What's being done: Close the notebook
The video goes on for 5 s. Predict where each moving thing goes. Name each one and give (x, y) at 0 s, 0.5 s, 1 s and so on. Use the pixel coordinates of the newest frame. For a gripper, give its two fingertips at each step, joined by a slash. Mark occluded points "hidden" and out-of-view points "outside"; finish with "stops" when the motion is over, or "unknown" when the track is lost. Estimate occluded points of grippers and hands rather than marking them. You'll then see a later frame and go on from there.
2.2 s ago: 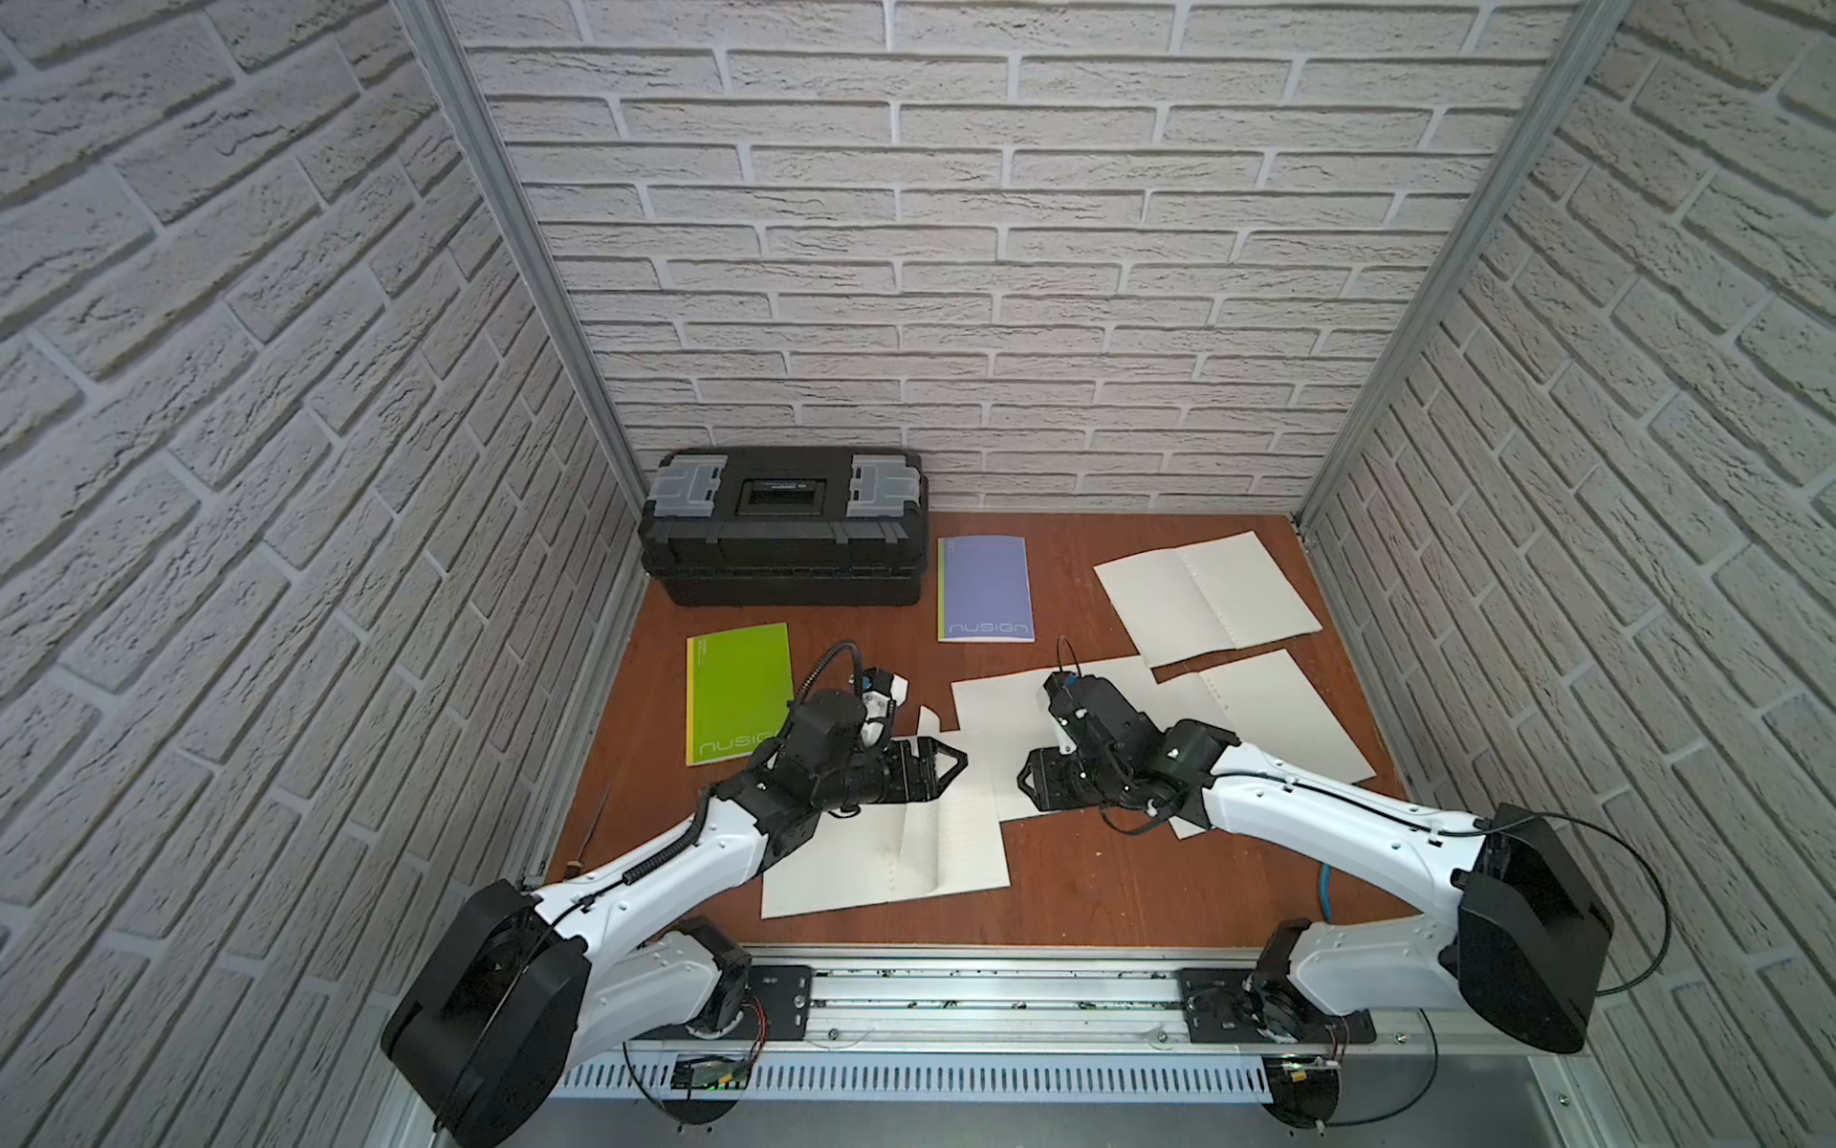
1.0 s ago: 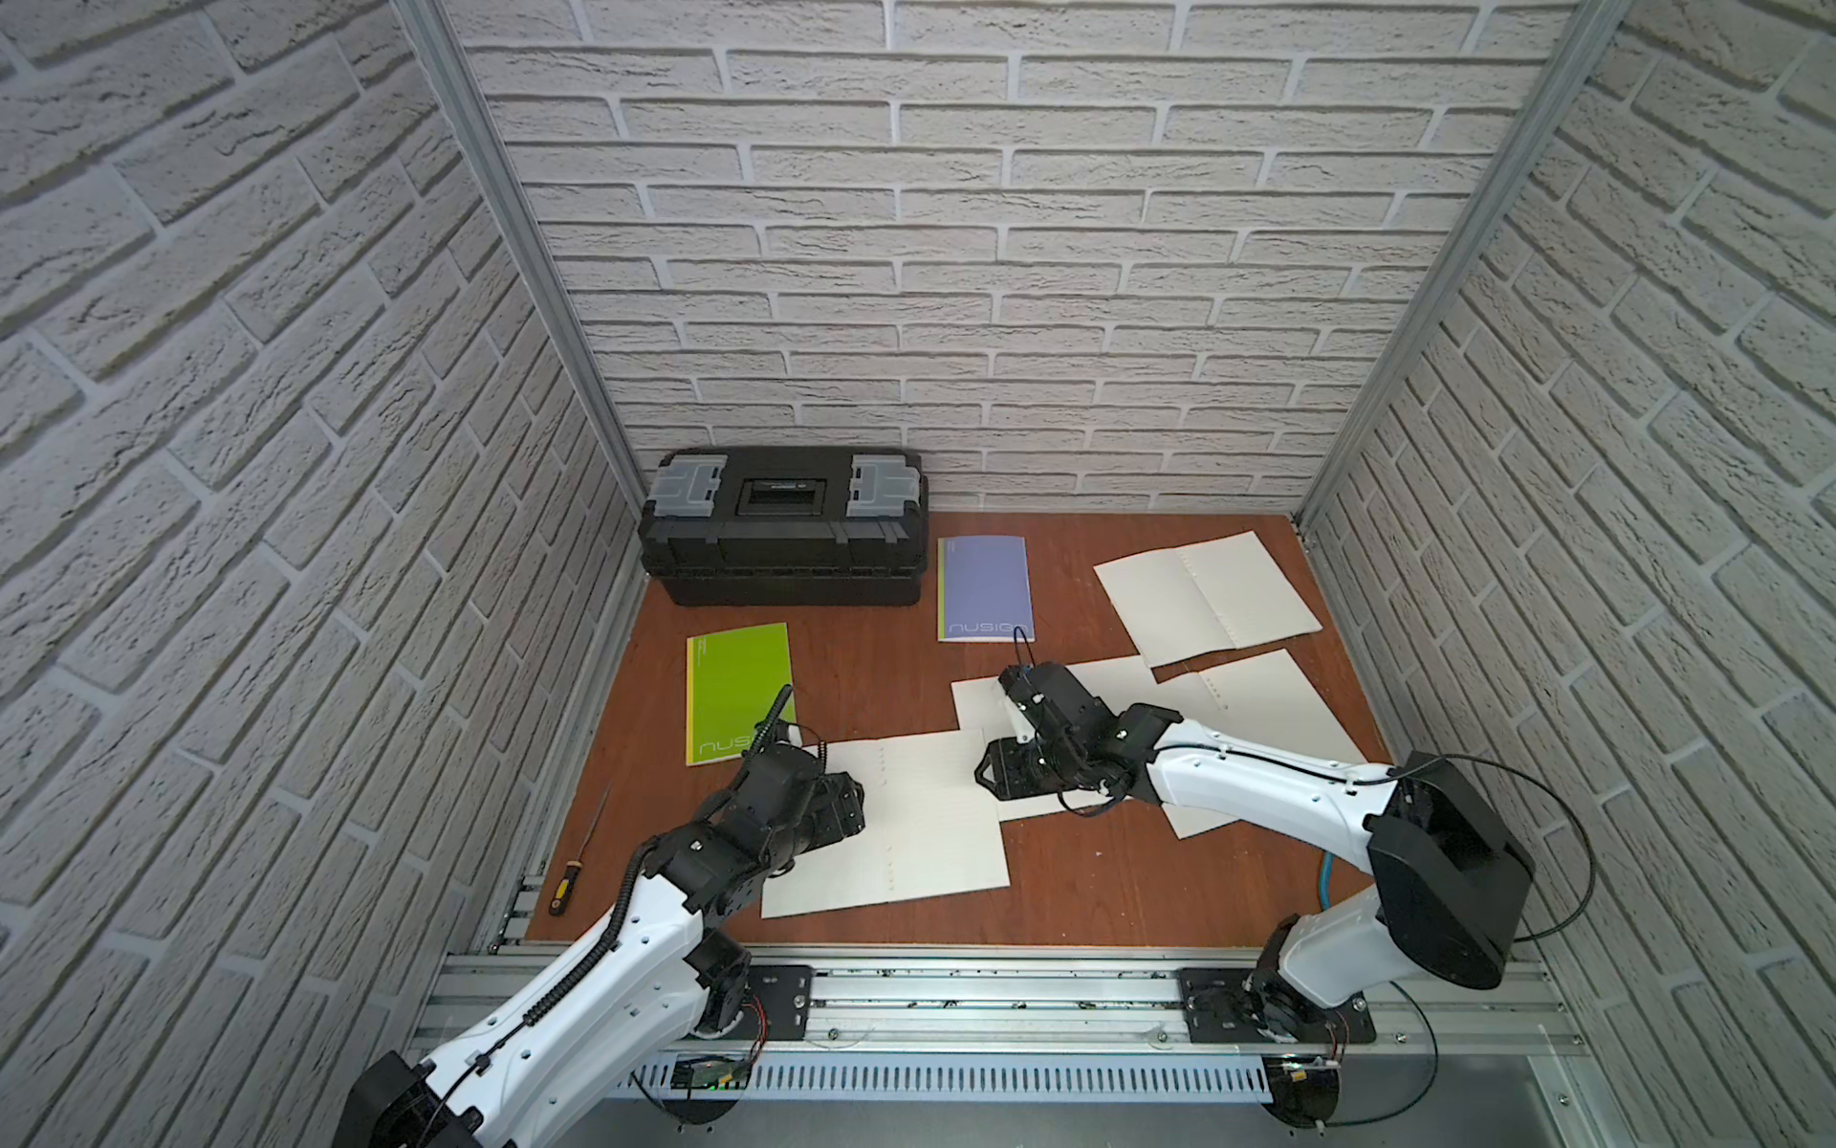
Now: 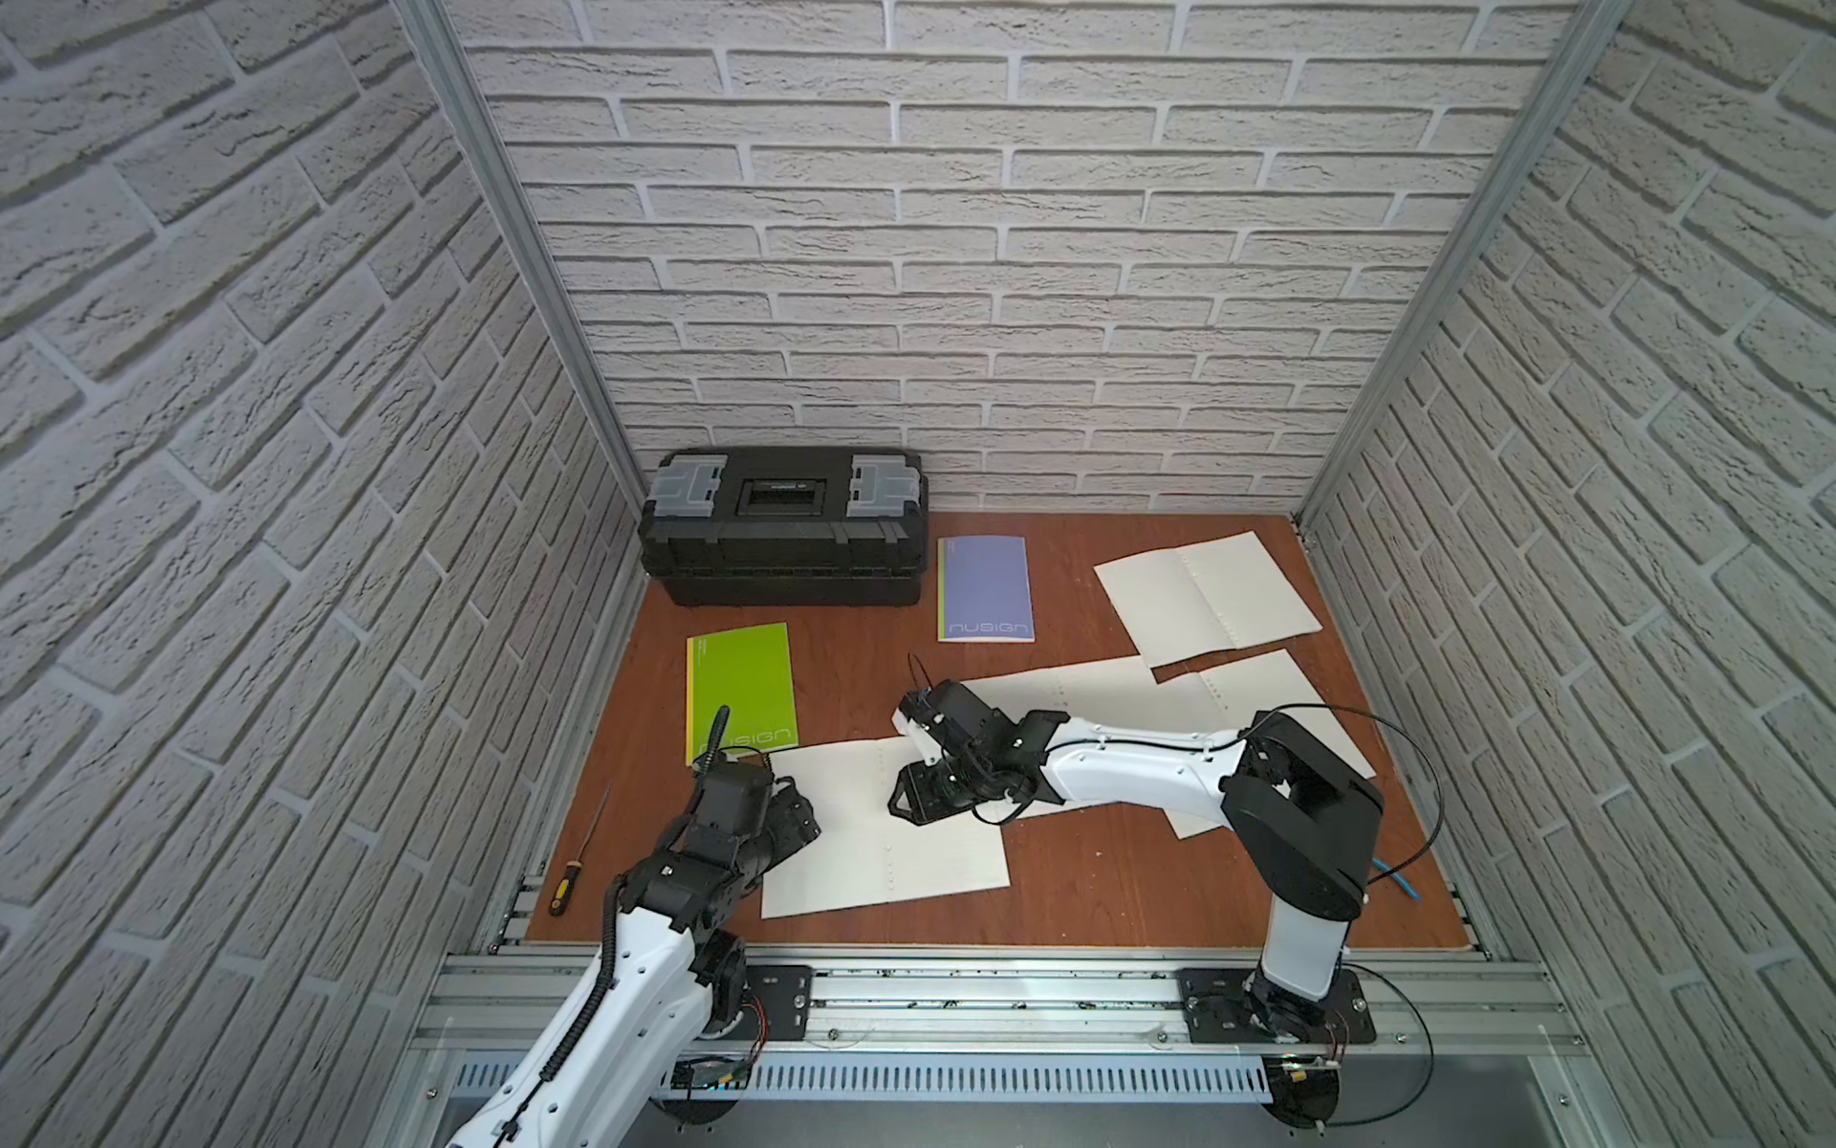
robot's left gripper: (755, 844)/(806, 809) (754, 848)/(805, 812) (755, 848)/(806, 812) (759, 843)/(809, 809) (771, 837)/(820, 805) (786, 831)/(834, 803) (802, 819)/(847, 793) (822, 799)/(866, 777) (855, 791)/(899, 776) (884, 785)/(925, 778) (905, 776)/(941, 773)
robot's right gripper: (891, 809)/(909, 803) (876, 815)/(894, 810) (875, 823)/(892, 818) (876, 822)/(893, 818) (876, 822)/(893, 818) (877, 822)/(893, 818) (890, 825)/(907, 820) (920, 791)/(939, 787) (948, 778)/(968, 775) (960, 764)/(980, 762) (965, 755)/(986, 752)

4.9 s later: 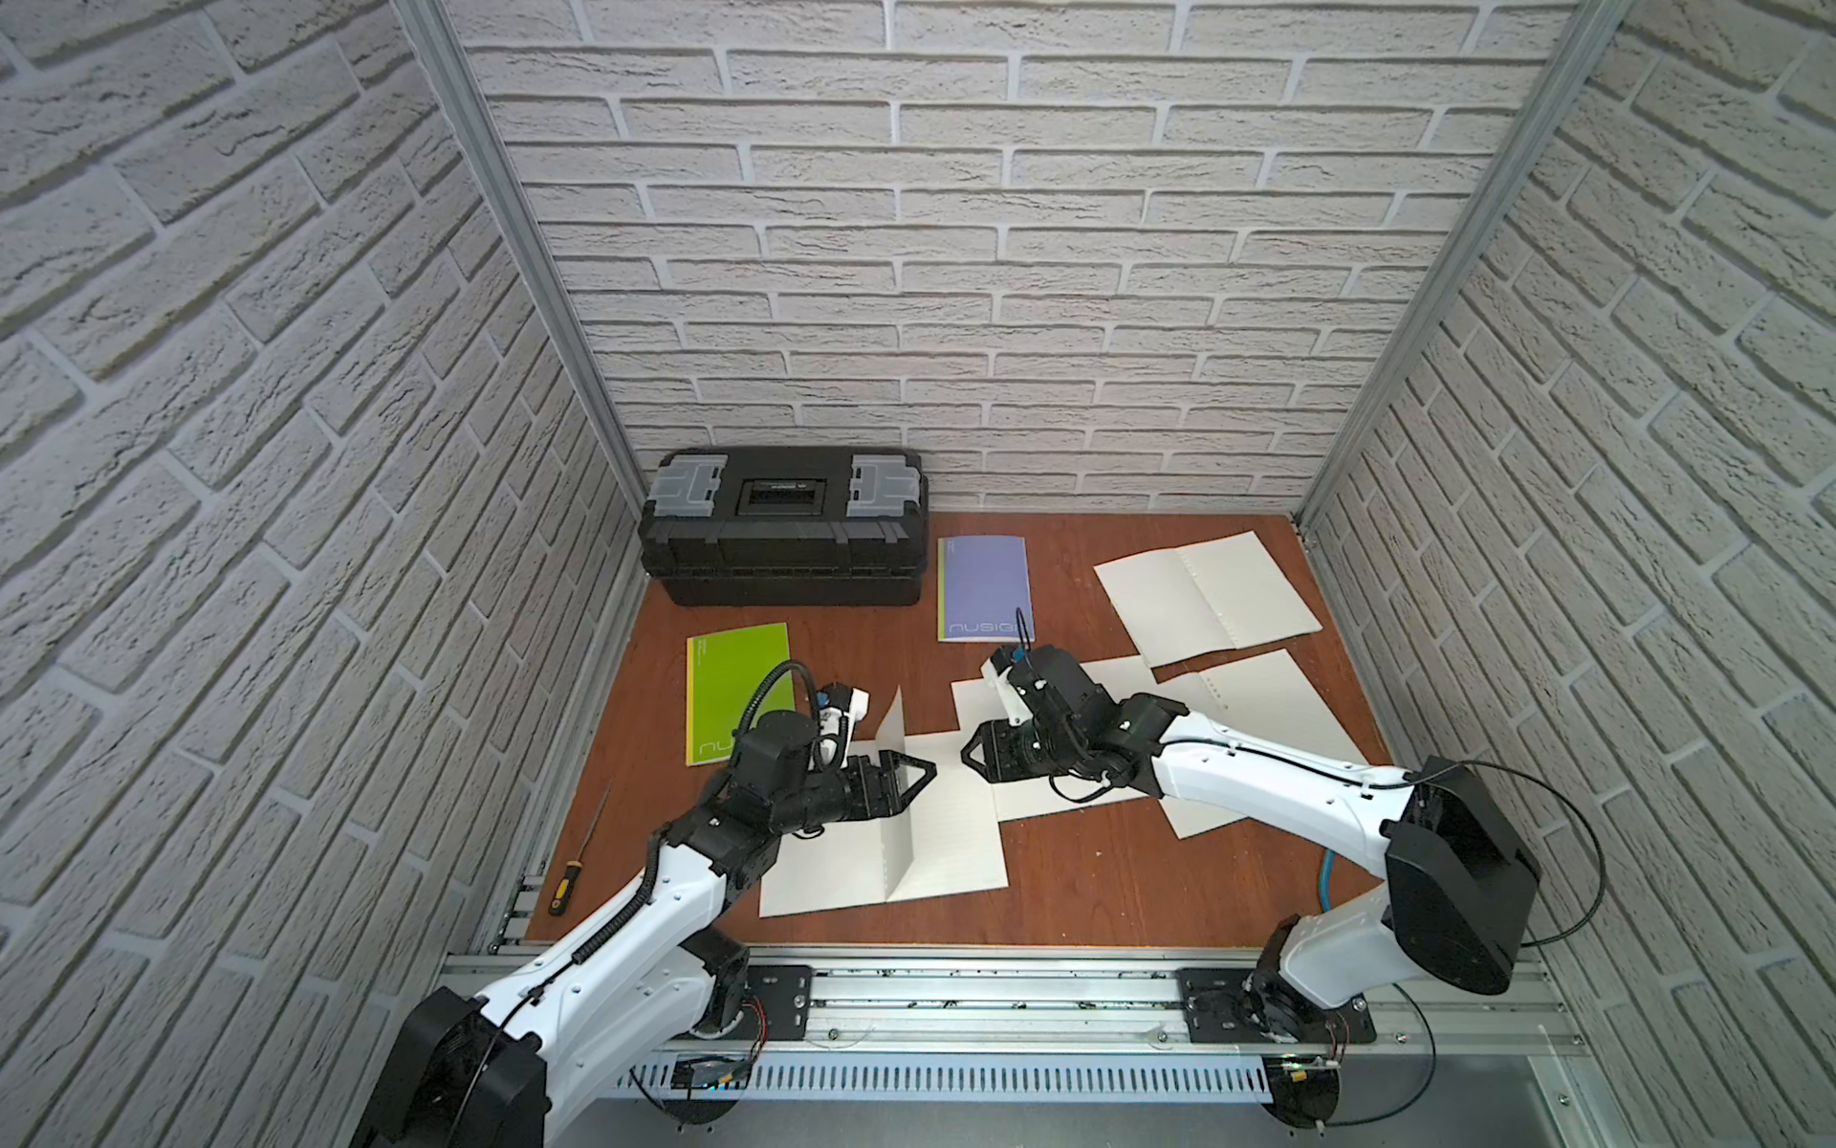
robot's left gripper: (894, 777)/(933, 772) (879, 776)/(922, 772) (780, 807)/(828, 777) (759, 830)/(808, 793) (755, 841)/(805, 803) (755, 849)/(806, 812) (759, 844)/(810, 808) (776, 835)/(825, 803) (803, 809)/(845, 781) (819, 787)/(857, 762) (834, 776)/(872, 756)
robot's right gripper: (965, 755)/(986, 752) (968, 754)/(990, 751) (914, 775)/(932, 771) (866, 808)/(879, 805) (868, 818)/(882, 814) (879, 820)/(892, 817) (887, 818)/(900, 816) (888, 817)/(901, 815) (889, 817)/(902, 815) (889, 817)/(902, 814) (900, 776)/(917, 773)

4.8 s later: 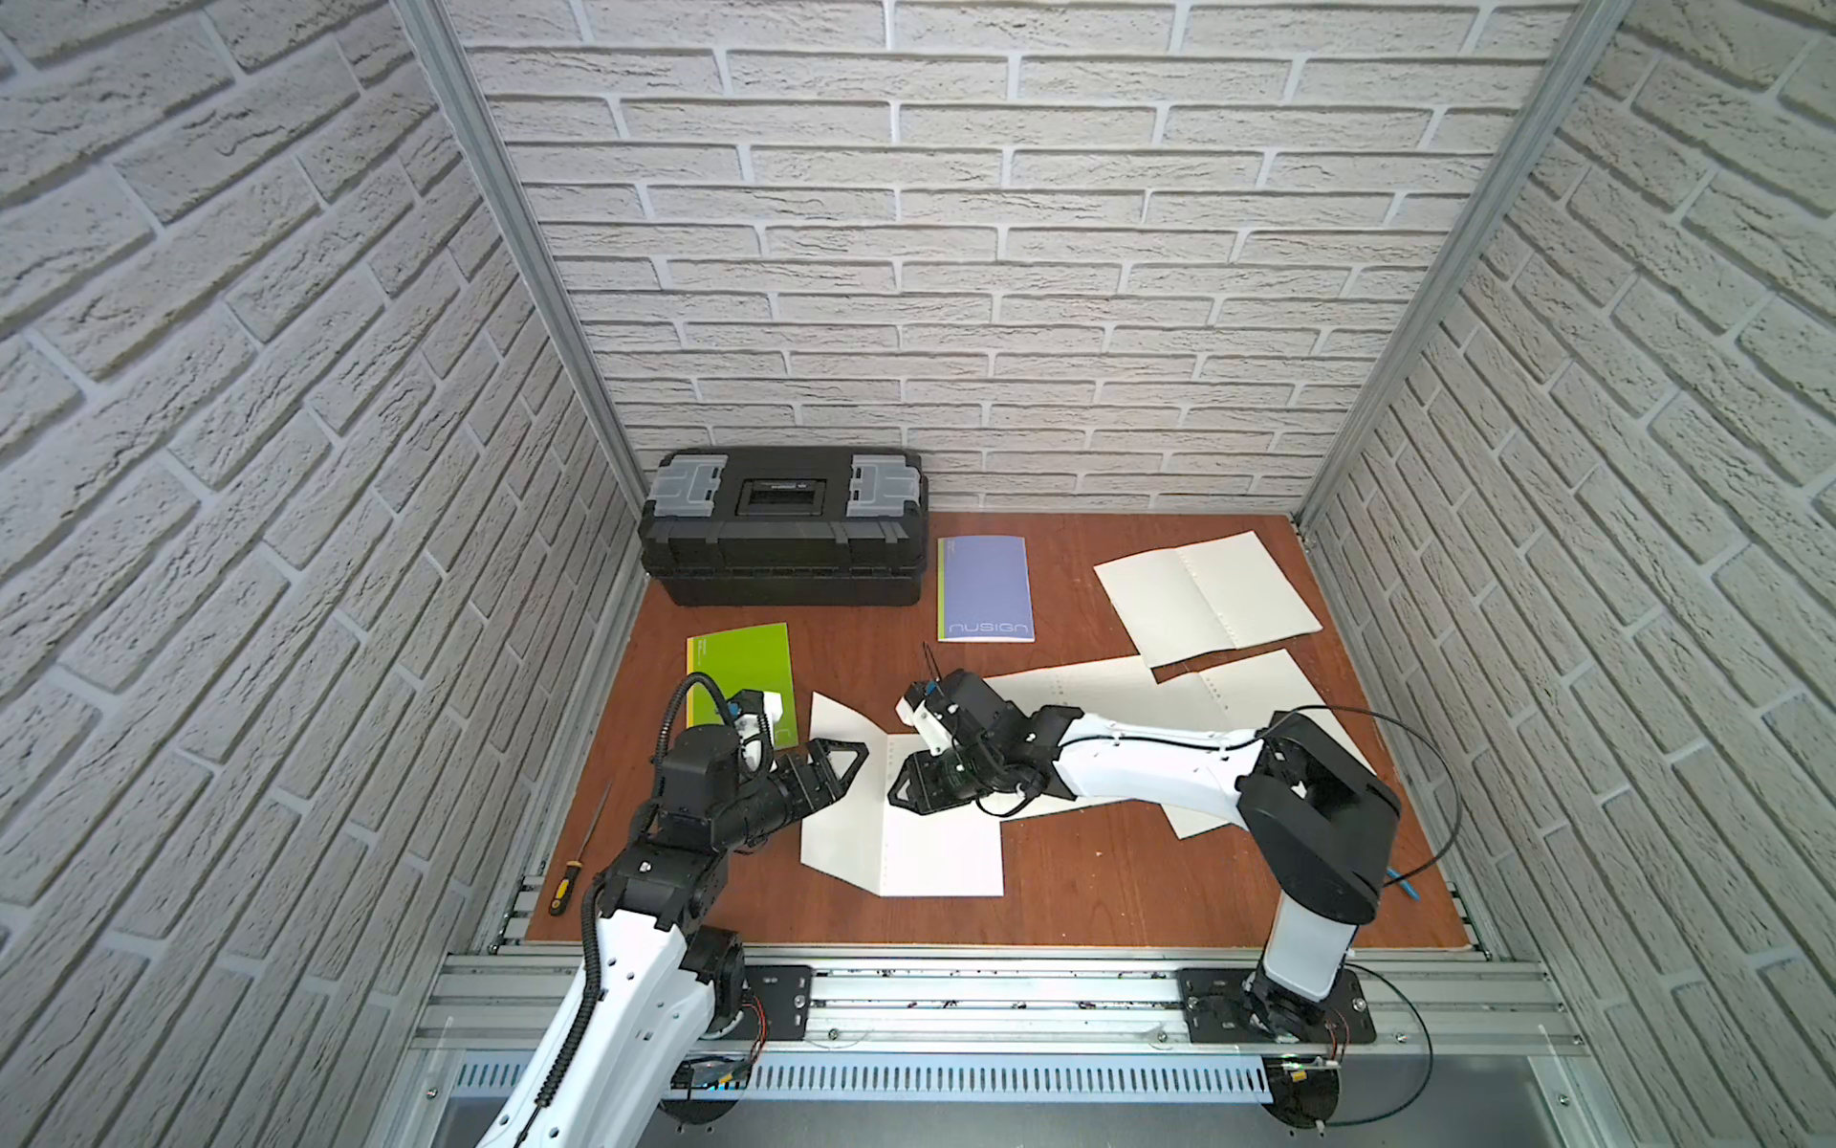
yellow-covered notebook: (901, 804) (917, 804) (932, 804) stops
robot's left gripper: (827, 773)/(865, 752) (853, 767)/(892, 751) (889, 763)/(931, 752) (923, 760)/(967, 754) (921, 769)/(966, 761) (904, 783)/(955, 781) (903, 797)/(951, 802) (903, 796)/(951, 800) (888, 798)/(938, 802) (861, 806)/(912, 809) (860, 814)/(907, 816)
robot's right gripper: (892, 797)/(907, 794) (945, 754)/(965, 752) (981, 753)/(1006, 751) (1001, 747)/(1026, 747) (1013, 744)/(1040, 745) (1010, 759)/(1034, 760) (990, 793)/(1009, 792) (981, 819)/(998, 818) (982, 825)/(997, 825) stops

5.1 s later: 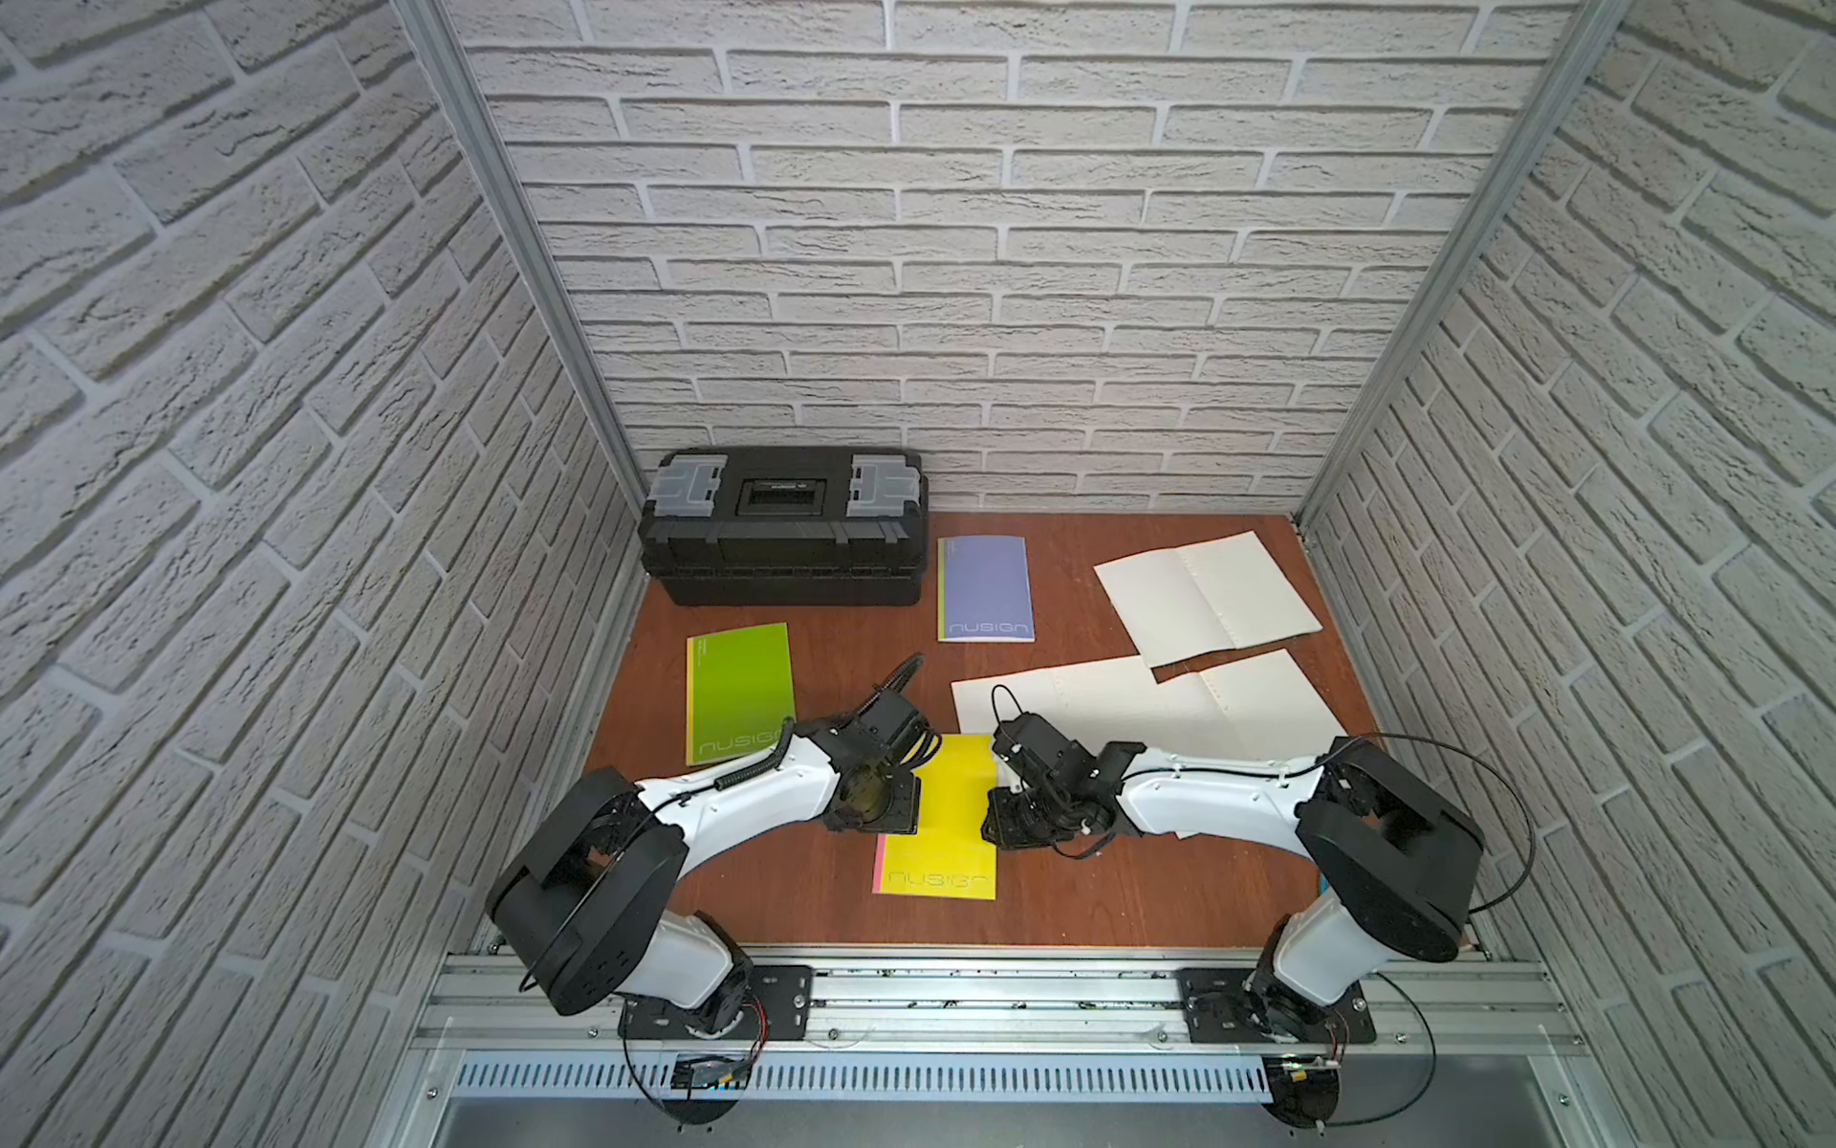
yellow-covered notebook: (938, 815) (917, 802) (895, 789) (886, 755) (877, 721) (870, 700) stops
robot's left gripper: (862, 815)/(908, 817) (857, 812)/(902, 811) (839, 796)/(882, 790) (828, 769)/(871, 761) (824, 736)/(865, 727) (823, 713)/(863, 703) (819, 702)/(859, 693) (817, 706)/(860, 696) (805, 727)/(851, 715) (793, 737)/(840, 725) (779, 738)/(826, 725)
robot's right gripper: (983, 835)/(995, 834) (959, 828)/(970, 827) (936, 809)/(947, 807) (923, 770)/(934, 769) (916, 733)/(926, 732) (912, 705)/(922, 705) stops

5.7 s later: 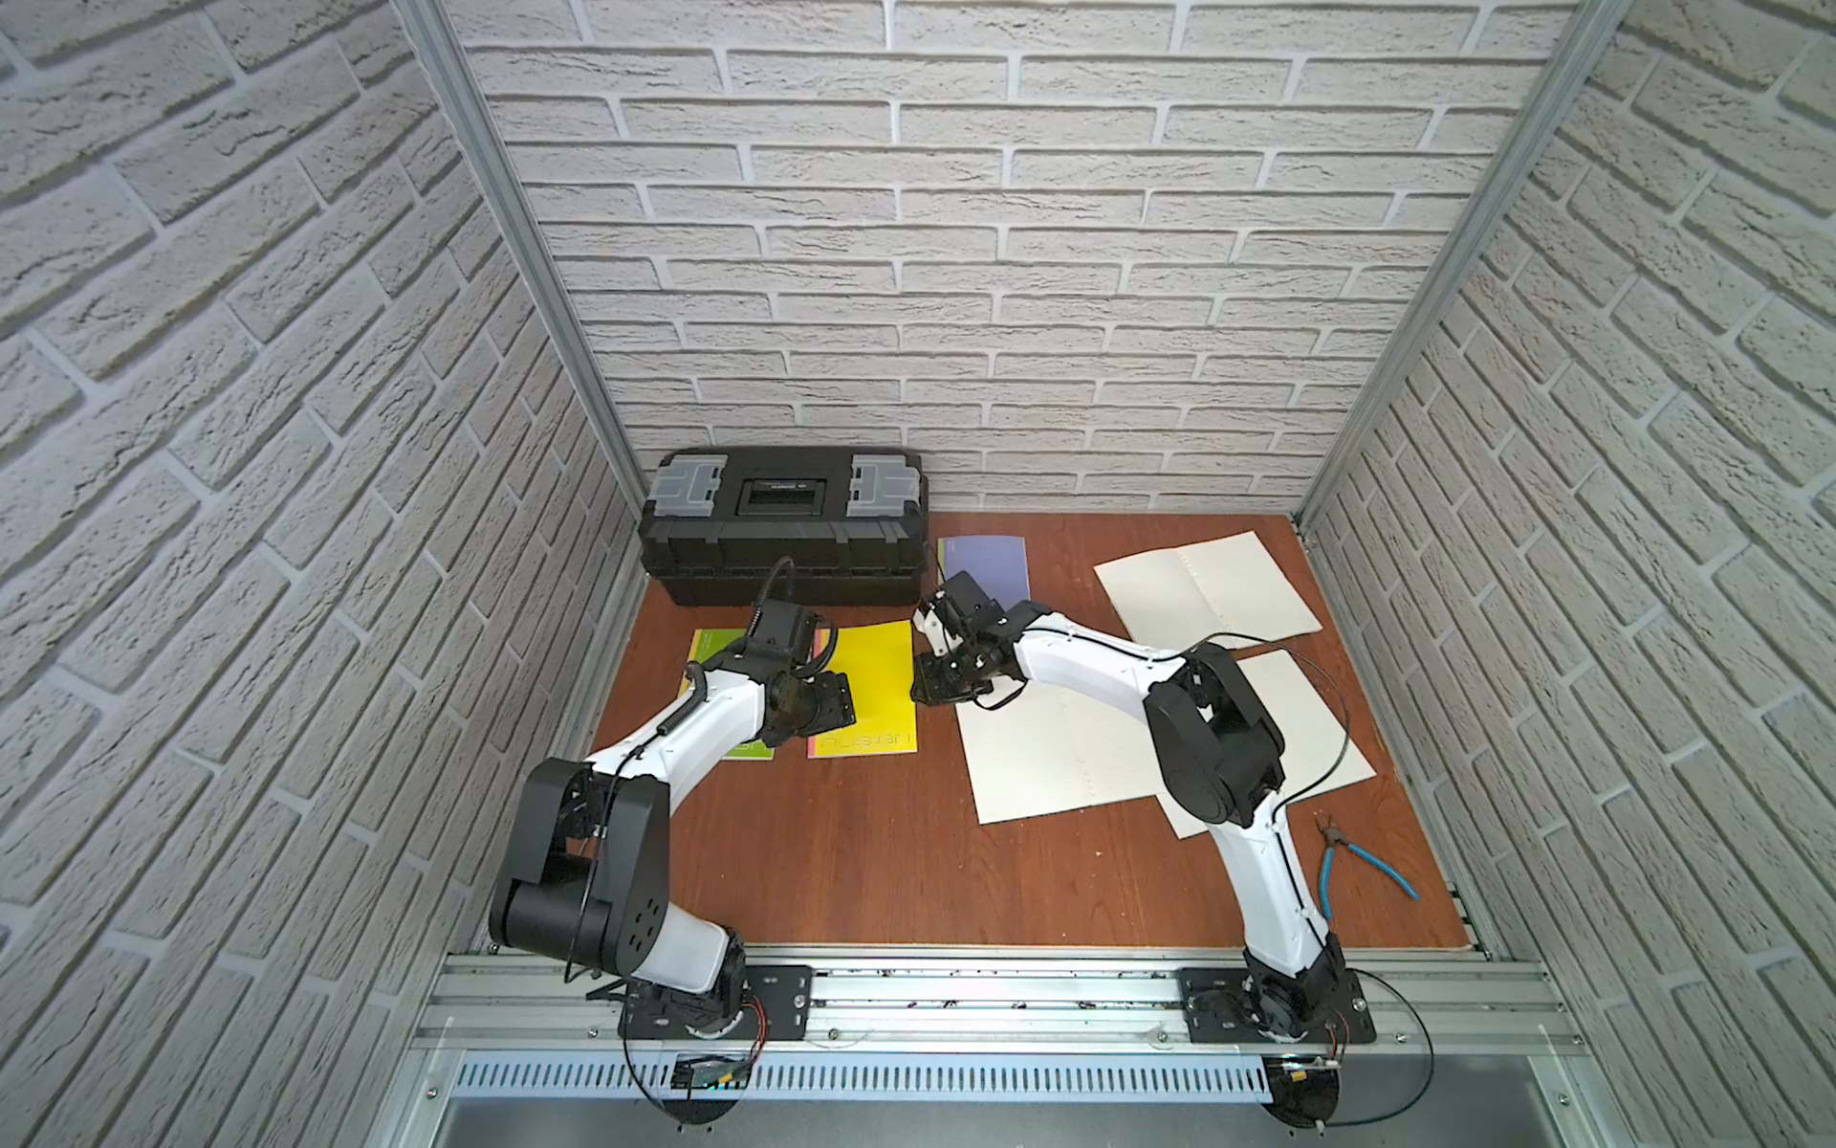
robot's left gripper: (802, 727)/(850, 713) (861, 717)/(912, 709) (909, 735)/(960, 730) (915, 730)/(965, 725) (916, 730)/(967, 725) (918, 730)/(968, 725) (919, 742)/(969, 737) stops
robot's right gripper: (913, 695)/(929, 693) (996, 695)/(1016, 694) (1081, 694)/(1113, 696) (1129, 701)/(1169, 709) (1140, 710)/(1179, 720) (1135, 711)/(1173, 722) (1129, 710)/(1165, 721) (1112, 718)/(1148, 727) (1112, 729)/(1148, 737) (1077, 735)/(1093, 737) (1037, 763)/(1048, 763)

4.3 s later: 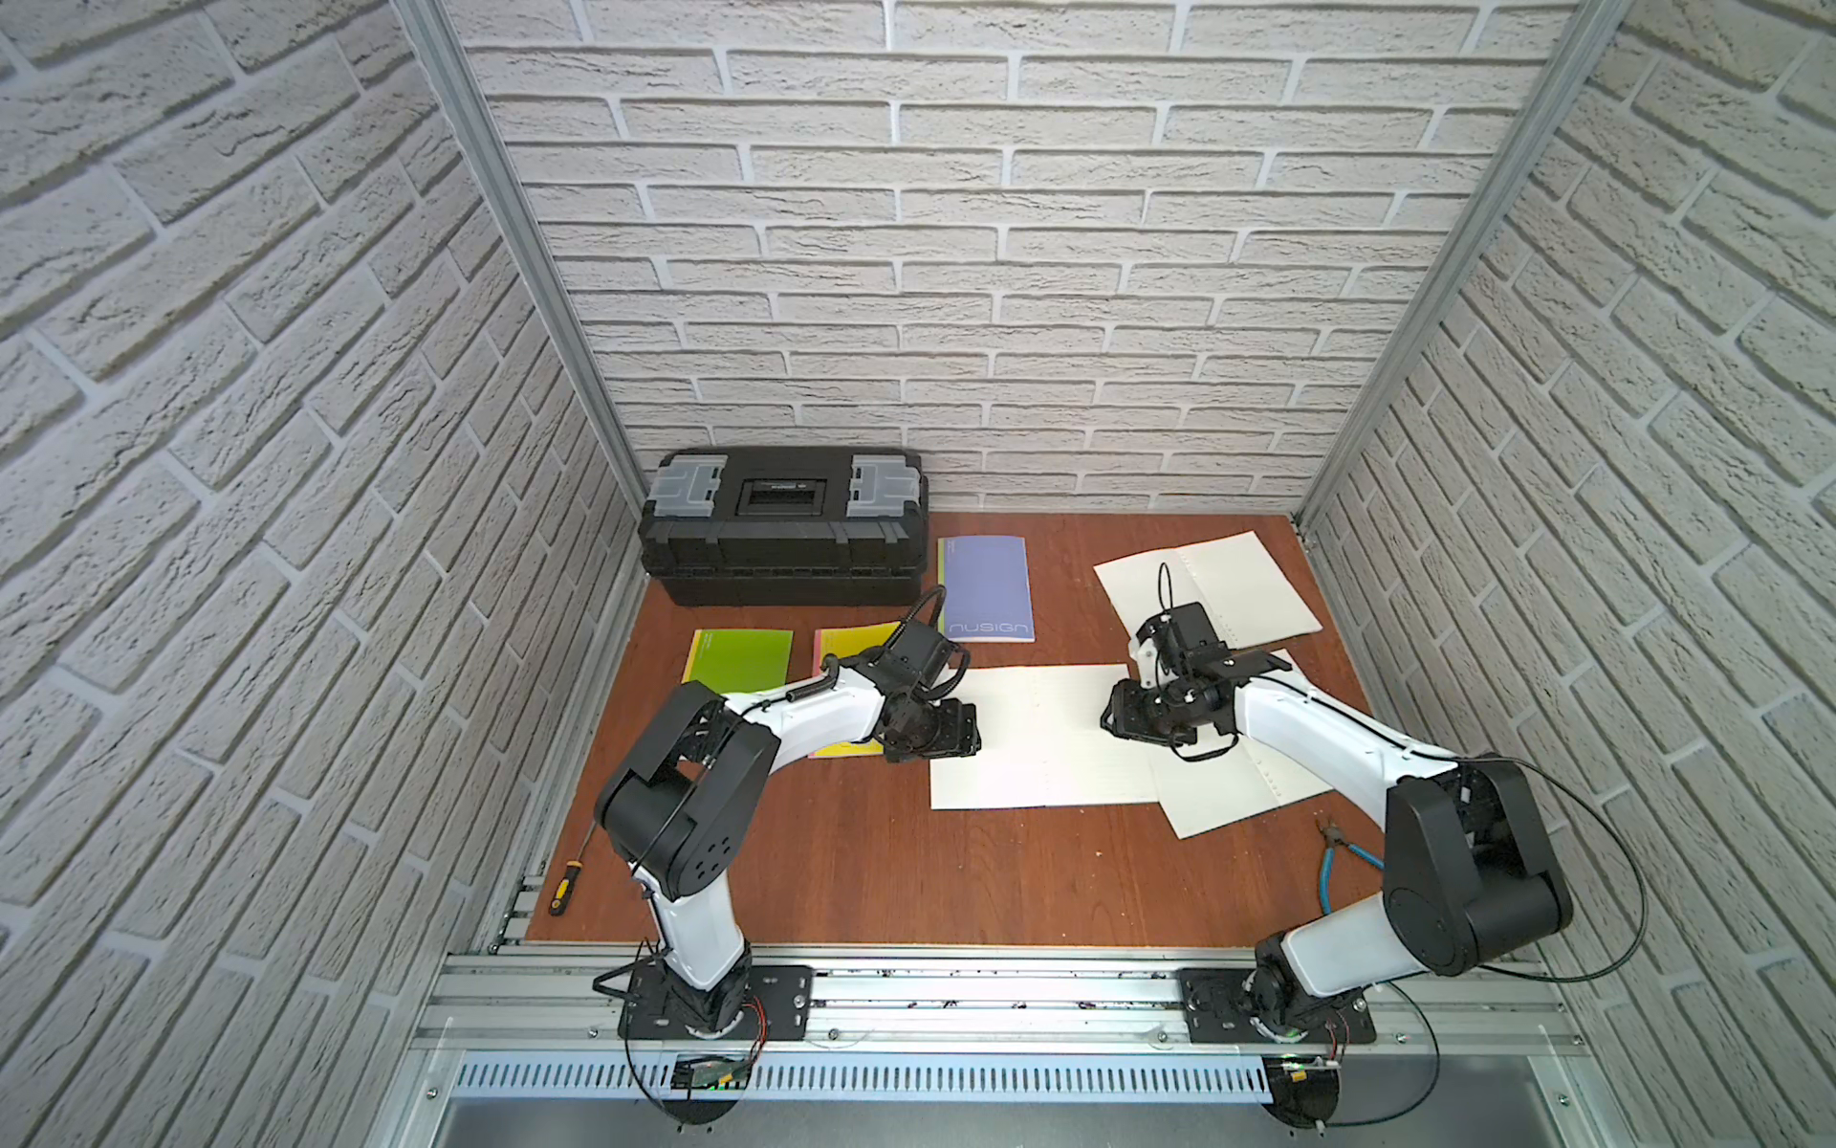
robot's right gripper: (1102, 723)/(1129, 728) (1045, 761)/(1055, 762) (1027, 758)/(1038, 758) (1030, 758)/(1040, 759) (1063, 735)/(1081, 735) (1113, 729)/(1139, 732) stops

